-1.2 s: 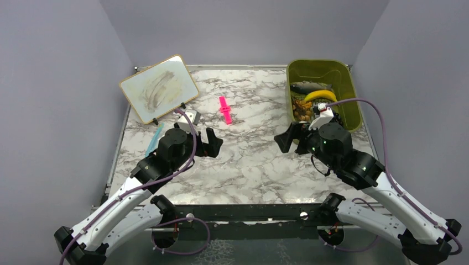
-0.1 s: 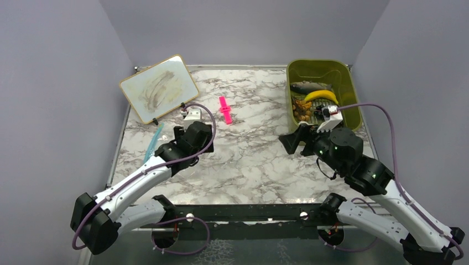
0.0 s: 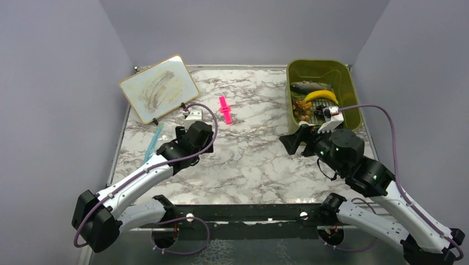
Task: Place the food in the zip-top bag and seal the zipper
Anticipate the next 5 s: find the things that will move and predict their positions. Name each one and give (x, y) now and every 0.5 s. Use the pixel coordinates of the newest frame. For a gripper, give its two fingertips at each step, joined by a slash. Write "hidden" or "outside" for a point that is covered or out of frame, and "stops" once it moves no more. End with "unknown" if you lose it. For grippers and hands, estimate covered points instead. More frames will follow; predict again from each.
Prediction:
clear zip-top bag with blue zipper: (177, 148) (185, 148) (193, 149) (201, 149) (209, 149) (217, 147) (218, 145) (228, 148) (236, 151) (241, 153) (243, 153)
robot's left gripper: (189, 142)/(207, 142) (189, 150)/(201, 150) (201, 152)/(201, 152) (217, 144)/(217, 144) (229, 142)/(229, 142) (234, 143)/(234, 143) (234, 143)/(236, 142) (218, 146)/(231, 144) (200, 151)/(217, 148) (206, 154)/(221, 151) (216, 155)/(227, 152)
robot's right gripper: (281, 136)/(299, 135) (279, 137)/(296, 134) (279, 141)/(295, 136) (269, 147)/(281, 144) (248, 159)/(257, 157) (234, 163)/(241, 160) (235, 161)/(236, 161) (250, 162)/(250, 162) (267, 166)/(267, 166) stops

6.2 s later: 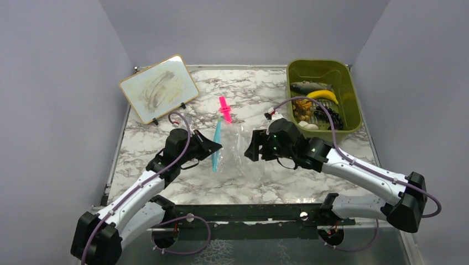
clear zip-top bag with blue zipper: (240, 150) (238, 149) (235, 148) (232, 146) (229, 144) (229, 141) (228, 141) (223, 139) (218, 133) stops
robot's left gripper: (221, 145)/(221, 145) (220, 147)/(220, 147) (220, 145)/(220, 145) (220, 145)/(220, 145) (216, 148)/(220, 142) (207, 147)/(216, 143) (211, 151)/(220, 147) (215, 147)/(215, 147) (209, 127)/(209, 127) (211, 131)/(211, 131) (213, 133)/(213, 133)
robot's right gripper: (246, 153)/(259, 151) (220, 159)/(234, 155) (214, 162)/(228, 158) (211, 159)/(223, 157) (226, 154)/(227, 154) (234, 154)/(235, 154) (234, 153)/(235, 152) (234, 155)/(236, 154) (215, 140)/(228, 137) (215, 137)/(225, 135) (221, 135)/(231, 133)

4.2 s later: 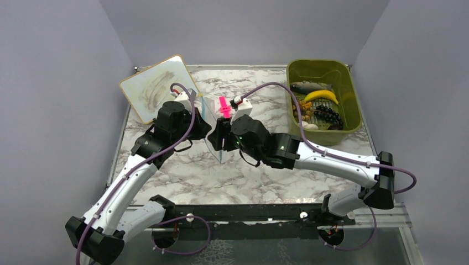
robot's right gripper: (209, 137)/(221, 134) (218, 136)/(229, 133) (224, 136)/(228, 134) (248, 139)/(249, 139) (243, 143)/(244, 142) (227, 133)/(247, 129) (241, 113)/(261, 109) (290, 85)/(305, 87) (299, 96)/(312, 98) (298, 99)/(309, 104) (304, 103)/(306, 104)

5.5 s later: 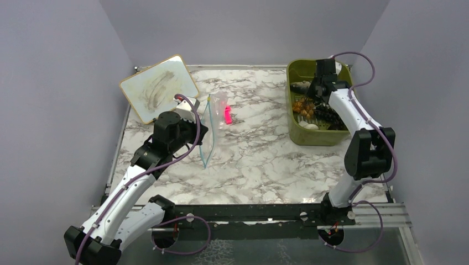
clear zip-top bag with blue zipper: (213, 127) (209, 123) (201, 119) (201, 123) (208, 132) (214, 140) (217, 140) (220, 141) (225, 141) (227, 140) (228, 139)
bunch of small brown fruit on twigs: (306, 107) (312, 100) (309, 100) (290, 113) (265, 133) (242, 153) (236, 151) (231, 148) (231, 144) stops
robot's left gripper: (207, 128)/(207, 128) (205, 124)/(205, 124) (193, 109)/(193, 109) (208, 129)/(208, 129) (217, 132)/(217, 132) (218, 133)/(218, 133) (218, 133)/(218, 133) (222, 135)/(222, 135) (224, 135)/(224, 135) (229, 136)/(229, 136) (234, 135)/(234, 135)
robot's right gripper: (311, 95)/(313, 96) (320, 87)/(321, 87) (311, 85)/(313, 85) (292, 104)/(293, 104) (260, 131)/(261, 131) (243, 141)/(243, 141) (234, 143)/(235, 143) (227, 138)/(227, 138) (228, 130)/(229, 130) stops

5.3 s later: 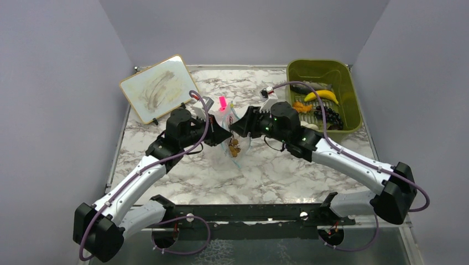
clear zip-top bag with blue zipper: (229, 138) (230, 136) (231, 134) (235, 133) (240, 132) (241, 132) (240, 132) (237, 130) (233, 135) (229, 138) (228, 137)
bunch of small brown fruit on twigs: (234, 143) (229, 144) (224, 145) (229, 146) (236, 147) (237, 148) (237, 148) (230, 142) (224, 144) (217, 146) (215, 147)
robot's left gripper: (231, 133)/(231, 133) (230, 134)/(230, 134) (225, 128)/(226, 128) (223, 127)/(229, 130) (226, 129)/(236, 134) (229, 132)/(240, 137) (230, 127)/(239, 132) (224, 115)/(224, 115) (221, 130)/(221, 130) (223, 134)/(223, 134) (224, 134)/(224, 134)
robot's right gripper: (230, 127)/(238, 126) (237, 135)/(245, 132) (244, 134)/(245, 134) (244, 133)/(244, 133) (242, 131)/(243, 131) (242, 132)/(243, 132) (242, 132)/(243, 132) (247, 132)/(248, 132) (249, 143)/(250, 143) (245, 142)/(251, 142) (244, 115)/(255, 111)

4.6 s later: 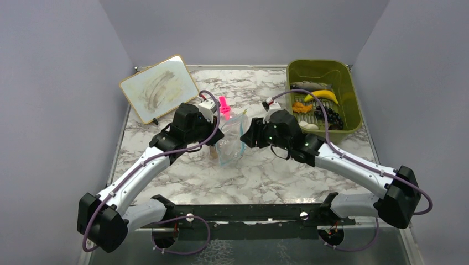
yellow banana: (321, 96) (321, 96) (321, 96) (321, 96) (321, 95) (320, 94) (321, 92) (322, 90) (323, 86) (313, 90) (290, 101)
robot's right gripper: (241, 138)/(250, 136) (251, 102)/(263, 99) (293, 83)/(306, 87) (307, 91)/(317, 98) (309, 87)/(318, 97) (314, 92)/(321, 102) (315, 93)/(318, 98) (316, 91)/(320, 96) (320, 86)/(324, 91) (312, 88)/(318, 92) (280, 106)/(285, 105)

